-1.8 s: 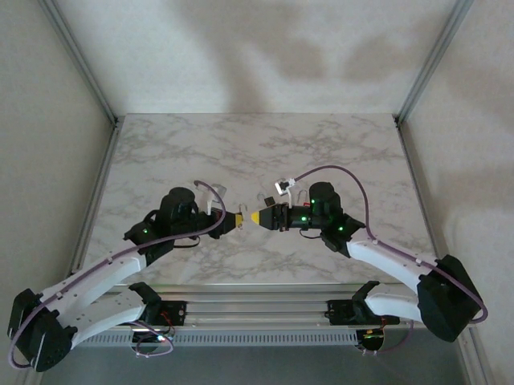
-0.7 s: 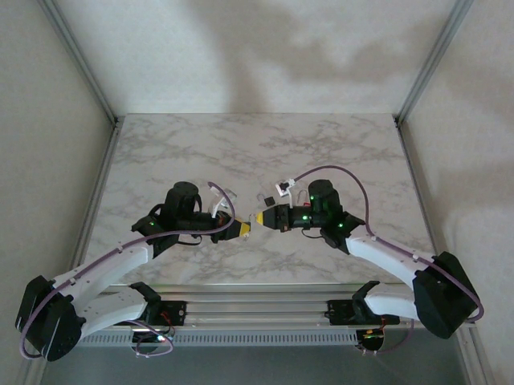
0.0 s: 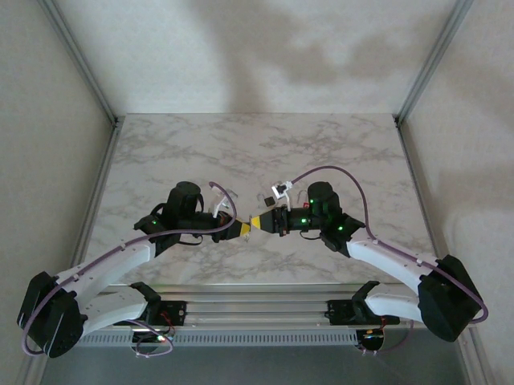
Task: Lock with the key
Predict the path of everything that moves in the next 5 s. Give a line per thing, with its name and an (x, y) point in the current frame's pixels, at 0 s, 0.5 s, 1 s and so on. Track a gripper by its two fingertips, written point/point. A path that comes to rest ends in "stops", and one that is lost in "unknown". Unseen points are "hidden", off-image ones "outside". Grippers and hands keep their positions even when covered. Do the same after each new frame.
robot's right gripper: (252, 222)/(253, 221) (250, 222)/(250, 221) (253, 220)/(255, 219) (260, 215)/(262, 214) (258, 216)/(258, 216) (254, 220)/(254, 220) (250, 225)/(250, 225) (252, 219)/(256, 216) (250, 222)/(252, 219) (250, 223)/(250, 222) (250, 224)/(250, 223)

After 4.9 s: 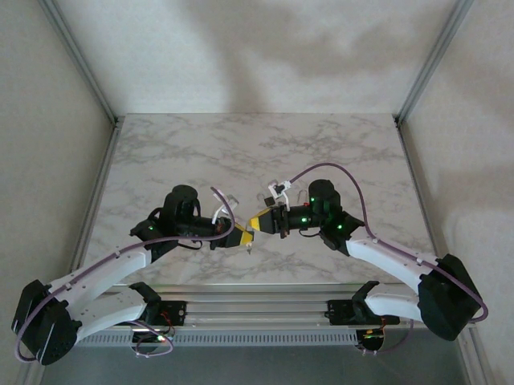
blue padlock: (250, 233) (247, 234) (245, 233) (243, 230) (240, 227) (240, 226) (241, 217) (237, 205) (226, 200) stops
small silver key: (249, 248) (246, 246) (244, 244) (242, 243) (239, 242) (239, 240) (241, 231) (240, 217) (233, 211) stops
robot's left gripper: (250, 236)/(250, 236) (249, 237)/(249, 238) (244, 234)/(244, 234) (241, 231)/(241, 231) (238, 228)/(238, 229) (239, 226)/(239, 226) (240, 221)/(240, 222) (237, 203)/(238, 203) (227, 201)/(228, 201) (220, 204)/(221, 203) (224, 203)/(225, 202)
robot's right gripper: (250, 223)/(250, 223) (248, 227)/(248, 227) (243, 225)/(243, 225) (239, 224)/(239, 224) (237, 222)/(237, 222) (238, 219)/(238, 219) (241, 220)/(243, 214) (255, 217)/(264, 212) (256, 207)/(266, 208) (250, 219)/(255, 220) (240, 212)/(244, 213)

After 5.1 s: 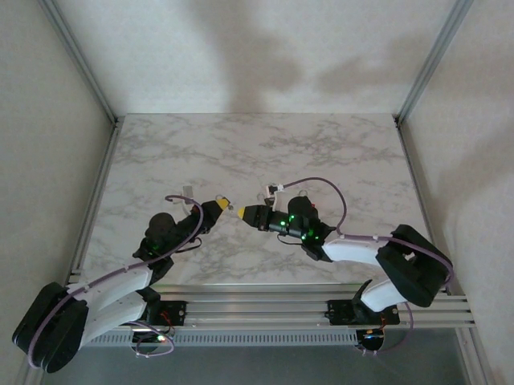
blue padlock: (224, 201) (224, 205) (224, 208) (224, 208) (224, 208) (224, 208) (224, 209) (226, 212) (230, 217) (233, 220) (236, 220)
small silver key: (231, 209) (231, 213) (231, 217) (231, 217) (231, 217) (232, 217) (233, 219) (242, 220) (255, 220) (266, 223) (270, 228)
robot's left gripper: (225, 203)/(225, 202) (225, 209)/(225, 208) (225, 210)/(225, 209) (226, 209)/(226, 208) (225, 208)/(226, 208) (226, 209)/(226, 208) (226, 209)/(226, 209) (224, 209)/(224, 208) (228, 212)/(228, 212) (234, 227)/(234, 226) (236, 223)/(237, 223)
robot's right gripper: (239, 212)/(242, 213) (237, 208)/(240, 208) (231, 209)/(233, 210) (231, 208)/(232, 209) (229, 209)/(230, 210) (231, 212)/(231, 213) (232, 213)/(232, 213) (237, 220)/(237, 220) (252, 218)/(252, 218) (270, 223)/(270, 223) (273, 228)/(273, 228)

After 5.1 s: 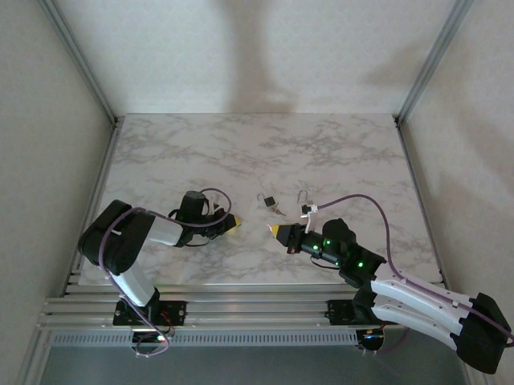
small silver key: (270, 228) (269, 229) (269, 229) (269, 230) (264, 229) (248, 219) hidden hidden hidden hidden hidden
robot's left gripper: (236, 223)/(237, 223) (233, 217)/(234, 217) (229, 215)/(235, 212) (211, 216)/(228, 208) (193, 201)/(216, 192) (169, 203)/(190, 193) (163, 209)/(185, 197) stops
robot's right gripper: (273, 228)/(273, 228) (273, 229)/(273, 229) (272, 229)/(273, 229) (273, 229)/(273, 229) (266, 228)/(266, 228) (250, 218)/(250, 218) (240, 210)/(240, 210) stops

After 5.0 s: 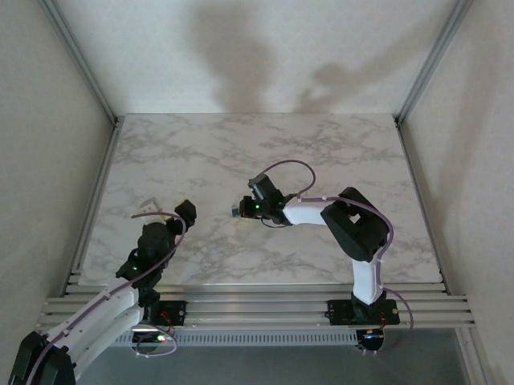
robot's right gripper: (242, 208)/(243, 209) (238, 207)/(247, 209) (238, 189)/(263, 190) (260, 190)/(289, 186) (261, 193)/(289, 188) (266, 197)/(293, 192) (264, 202)/(285, 197) (264, 204)/(281, 200) (265, 204)/(279, 200) (267, 204)/(279, 201) (270, 203)/(278, 201)

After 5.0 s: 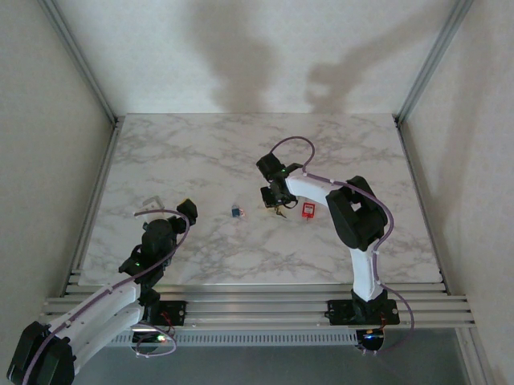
black padlock with keys: (271, 204) (268, 205) (265, 205) (256, 208) (247, 211) (243, 212) (241, 213) stops
robot's left gripper: (162, 211)/(185, 200) (162, 212)/(186, 200) (167, 211)/(191, 201) (184, 209)/(203, 199) (213, 199)/(228, 191) (227, 201)/(236, 195) (229, 201)/(235, 198) (231, 202)/(235, 199) (232, 201)/(234, 200) stops
robot's right gripper: (270, 203)/(278, 201) (267, 207)/(274, 206) (263, 206)/(270, 205) (257, 205)/(263, 204) (248, 211)/(254, 210) (243, 215)/(249, 213) (242, 216)/(248, 213) (241, 217)/(247, 214) stops

